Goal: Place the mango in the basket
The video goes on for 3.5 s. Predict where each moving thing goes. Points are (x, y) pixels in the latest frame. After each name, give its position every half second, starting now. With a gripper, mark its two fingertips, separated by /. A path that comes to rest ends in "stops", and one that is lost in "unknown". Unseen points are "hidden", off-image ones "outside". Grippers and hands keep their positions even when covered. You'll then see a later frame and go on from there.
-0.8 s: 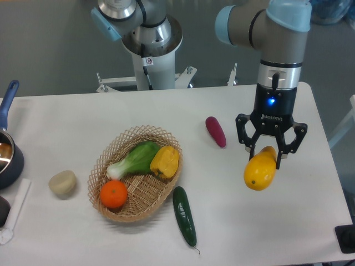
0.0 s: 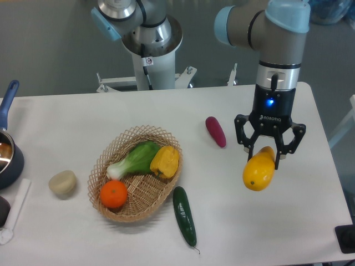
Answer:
yellow mango: (259, 169) (228, 184) (179, 196) (148, 197) (141, 195) (139, 194) stops
gripper: (270, 167)/(256, 164) (244, 178)/(230, 176) (186, 192)/(173, 191) (156, 193)/(144, 192) (145, 186)/(130, 183) (155, 187)/(123, 182) (226, 185)/(190, 182) (268, 143)/(237, 128)

